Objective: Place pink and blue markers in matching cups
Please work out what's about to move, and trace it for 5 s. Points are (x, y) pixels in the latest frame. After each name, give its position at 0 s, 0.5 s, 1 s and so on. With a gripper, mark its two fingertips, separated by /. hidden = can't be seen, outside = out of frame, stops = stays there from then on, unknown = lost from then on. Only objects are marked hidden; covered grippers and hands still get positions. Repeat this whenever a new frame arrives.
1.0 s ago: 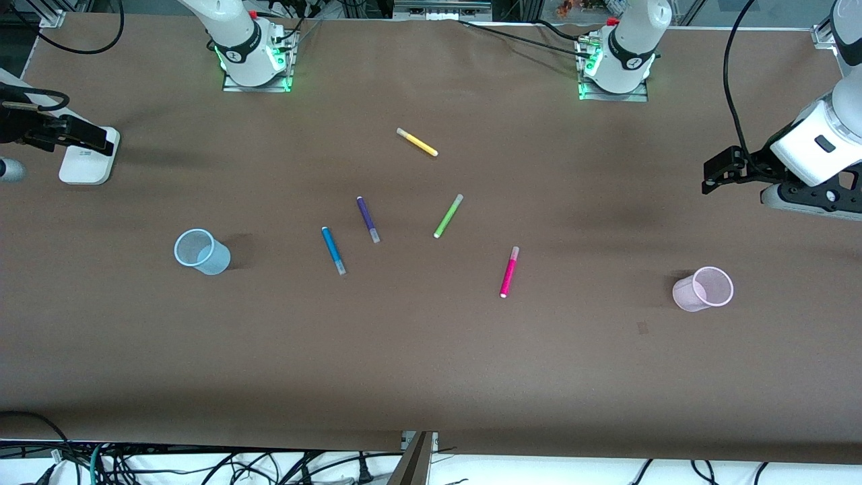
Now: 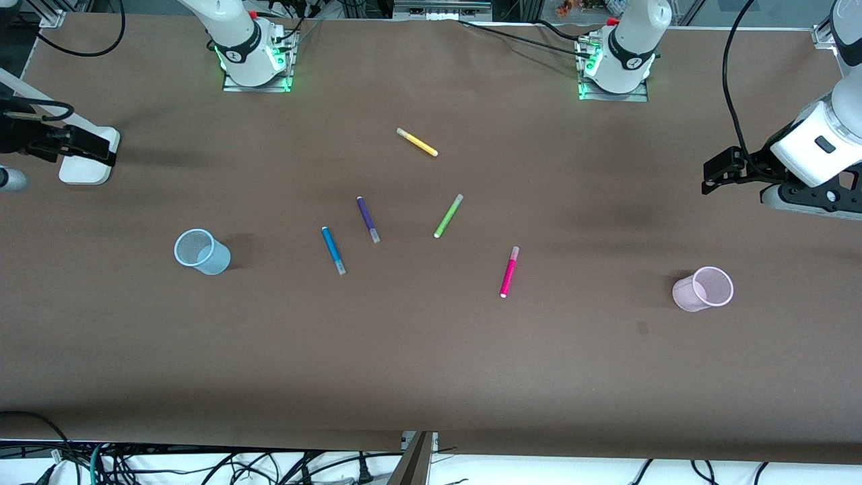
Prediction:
pink marker: (509, 272) (509, 272) (509, 272) (509, 272) (509, 272) (509, 272) (516, 272) (553, 269) (624, 258) hidden hidden
robot's left gripper: (705, 189)/(758, 197) (705, 189)/(758, 197) (698, 196)/(751, 205) (586, 249)/(629, 260) (522, 263)/(558, 273) (500, 261)/(532, 269) (511, 265)/(519, 266) (540, 257)/(547, 258) (622, 236)/(630, 239) (685, 224)/(693, 228) (744, 233)/(752, 239)
robot's right gripper: (58, 157)/(111, 161) (122, 197)/(172, 196) (193, 240)/(239, 234) (266, 260)/(305, 249) (295, 275)/(332, 263) (319, 281)/(353, 268) (322, 280)/(355, 267) (330, 278)/(349, 270) (337, 276)/(342, 274) (320, 280)/(326, 277) (272, 274)/(278, 269)

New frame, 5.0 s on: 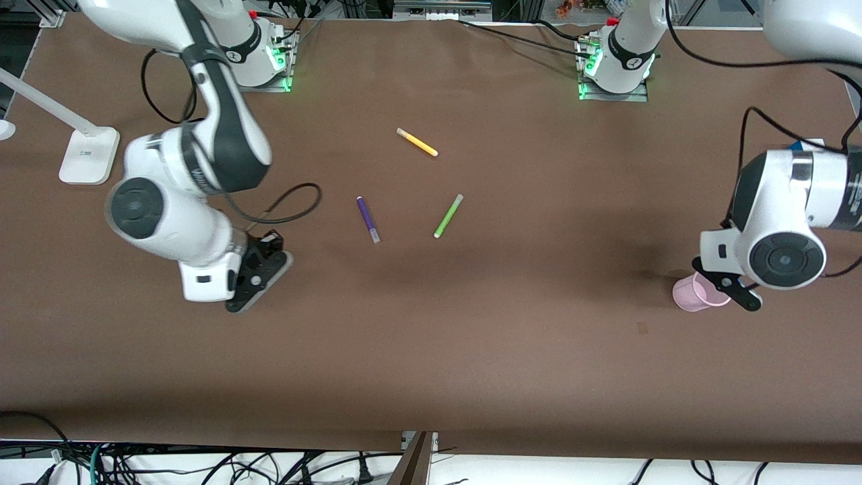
robot's left gripper: (746, 235)/(754, 240) (760, 268)/(766, 274) (736, 266)/(749, 280) (717, 260)/(755, 290) (680, 238)/(732, 252) (671, 201)/(725, 210) (663, 194)/(714, 201) (680, 195)/(731, 201) (681, 185)/(732, 193) (704, 186)/(756, 194) (708, 186)/(759, 196)
robot's right gripper: (271, 274)/(276, 269) (220, 267)/(222, 260) (214, 249)/(214, 242) (210, 237)/(208, 230) (203, 233)/(202, 226) (210, 236)/(209, 229) (204, 250)/(200, 224) (168, 265)/(171, 222) (129, 253)/(149, 223) (97, 221)/(141, 206) (96, 171)/(148, 164)

